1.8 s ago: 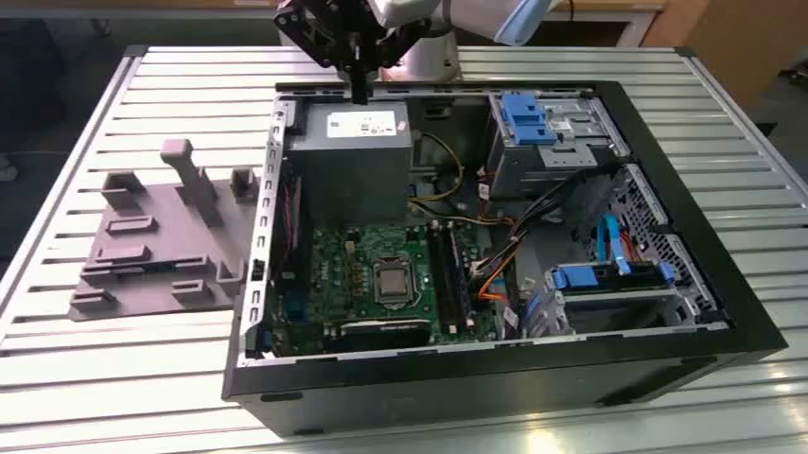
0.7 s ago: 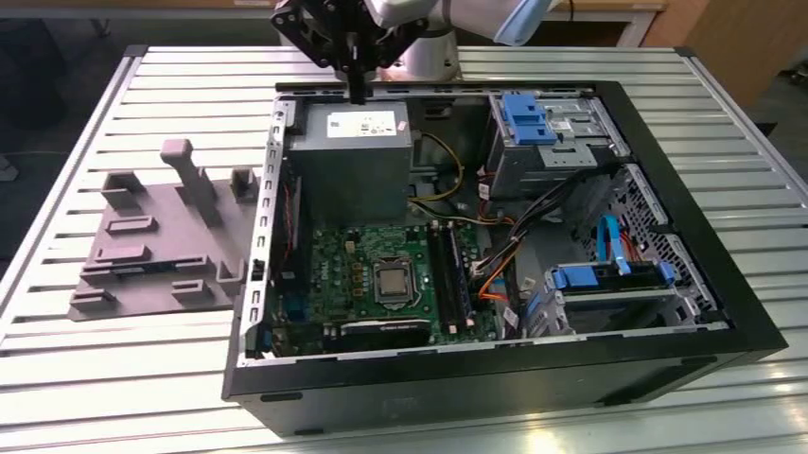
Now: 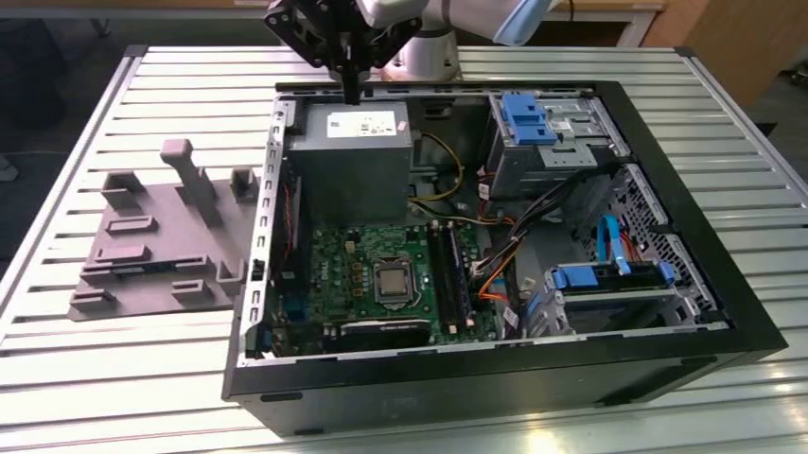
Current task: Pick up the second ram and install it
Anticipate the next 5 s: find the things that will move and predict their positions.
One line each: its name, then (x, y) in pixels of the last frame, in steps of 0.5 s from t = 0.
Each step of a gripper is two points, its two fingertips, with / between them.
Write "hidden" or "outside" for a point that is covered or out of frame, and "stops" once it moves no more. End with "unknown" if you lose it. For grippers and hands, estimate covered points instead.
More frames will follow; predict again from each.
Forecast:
gripper: (356, 107)/(355, 107) (351, 107)/(351, 107) (346, 107)/(345, 107) (340, 107)/(339, 107) (333, 108)/(333, 108) (326, 108)/(326, 108) (319, 108)/(318, 108) (311, 108)/(311, 108) (304, 108)/(303, 108) (297, 109)/(296, 109) (290, 109)/(290, 109)

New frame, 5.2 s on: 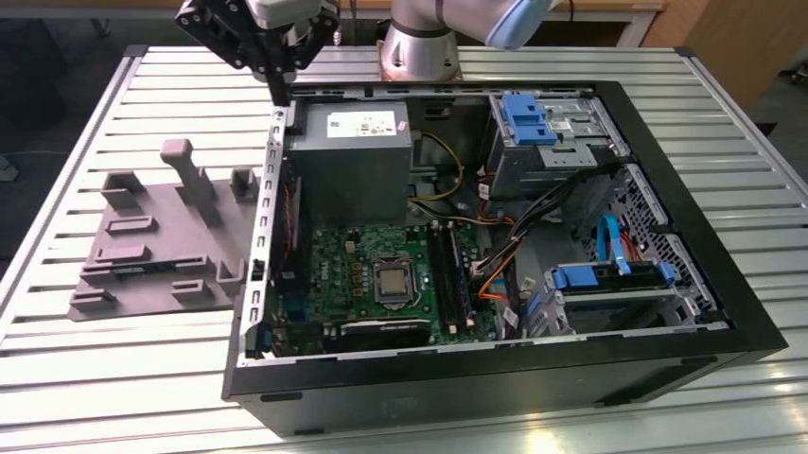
gripper: (288, 109)/(287, 109) (282, 109)/(281, 109) (277, 109)/(276, 109) (272, 109)/(272, 109) (267, 109)/(267, 109) (260, 109)/(260, 109) (252, 110)/(252, 110) (244, 110)/(243, 110) (235, 110)/(235, 110) (227, 111)/(226, 111) (218, 111)/(218, 111)

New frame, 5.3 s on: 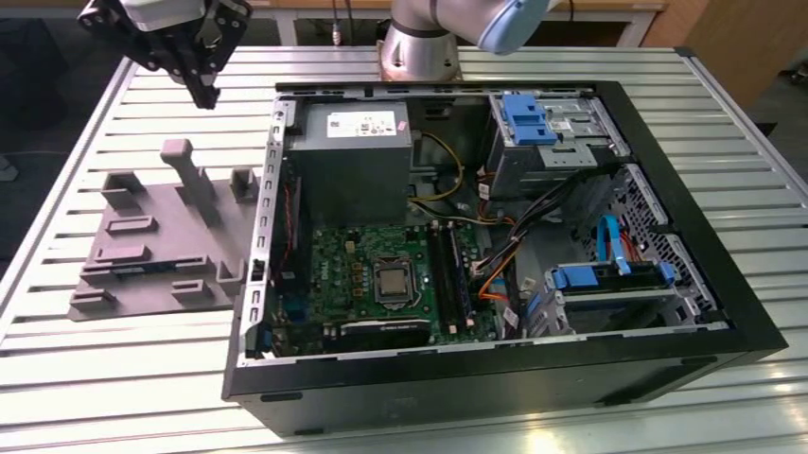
gripper: (213, 111)/(213, 111) (204, 112)/(203, 112) (194, 112)/(194, 112) (186, 113)/(185, 113) (180, 114)/(180, 114) (177, 116)/(177, 116) (174, 118)/(173, 118) (171, 121)/(170, 121) (167, 124)/(167, 124) (164, 127)/(163, 127) (160, 129)/(159, 129)

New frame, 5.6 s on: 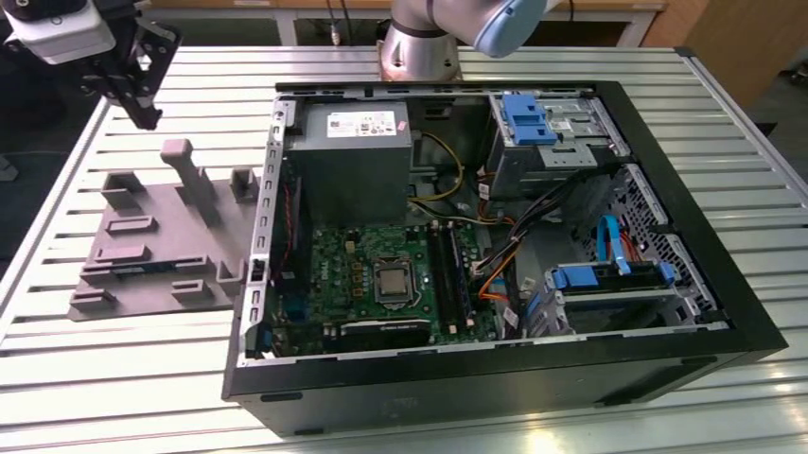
gripper: (156, 131)/(155, 131) (153, 132)/(152, 132) (152, 132)/(152, 132) (152, 134)/(151, 134) (150, 137)/(150, 137) (148, 140)/(148, 140) (146, 143)/(146, 143) (143, 145)/(142, 145) (139, 147)/(139, 147) (135, 149)/(135, 149) (131, 150)/(130, 150)

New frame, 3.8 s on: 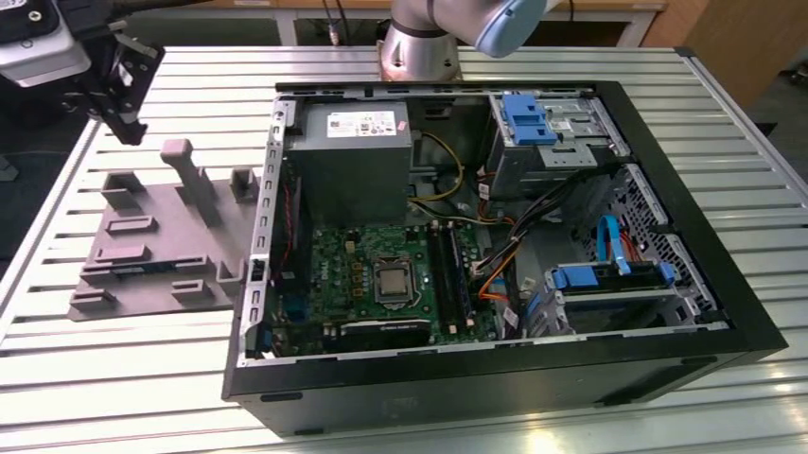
gripper: (141, 146)/(140, 146) (137, 148)/(136, 148) (133, 150)/(132, 150) (128, 151)/(127, 151) (119, 152)/(119, 152) (112, 153)/(112, 153) (105, 154)/(104, 154) (96, 156)/(95, 156) (89, 157)/(88, 157) stops

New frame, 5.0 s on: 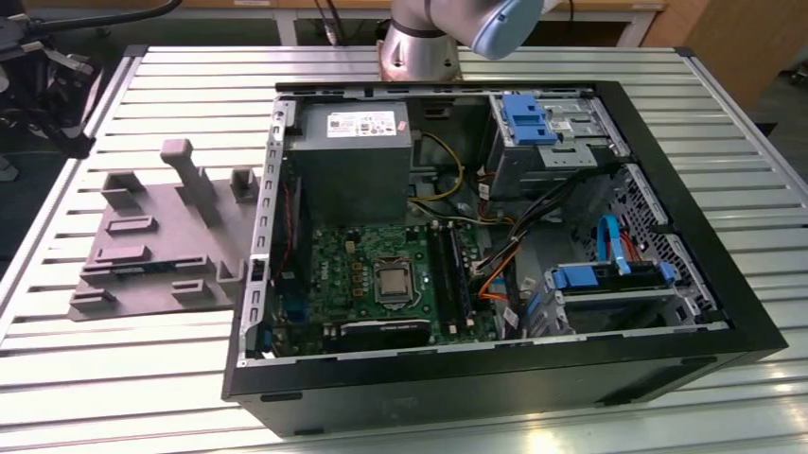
gripper: (89, 160)/(88, 160) (90, 164)/(89, 164) (93, 169)/(92, 169) (96, 175)/(95, 175) (99, 179)/(98, 179) (102, 184)/(101, 184) (104, 188)/(104, 188) (107, 193)/(107, 193) (110, 197)/(109, 197) (113, 202)/(112, 202) (115, 205)/(114, 205)

